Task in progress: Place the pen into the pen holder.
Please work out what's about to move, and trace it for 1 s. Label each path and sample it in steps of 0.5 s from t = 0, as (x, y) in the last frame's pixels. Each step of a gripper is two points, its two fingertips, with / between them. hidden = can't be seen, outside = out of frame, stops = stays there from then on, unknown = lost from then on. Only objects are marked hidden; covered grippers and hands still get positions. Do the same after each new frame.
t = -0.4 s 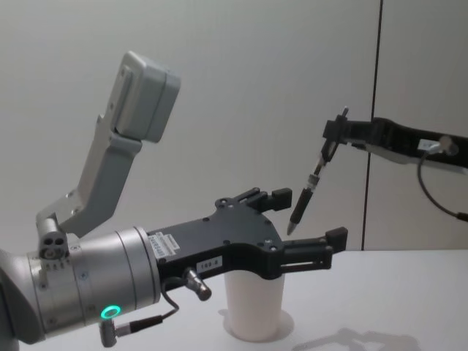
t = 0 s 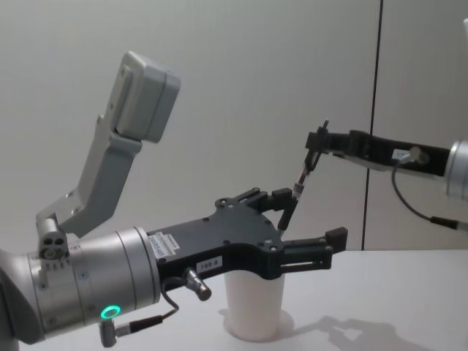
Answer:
black pen: (301, 184) (284, 200) (268, 271)
right gripper: (309, 142)/(314, 139) (290, 157)/(295, 154) (270, 174)/(277, 172)

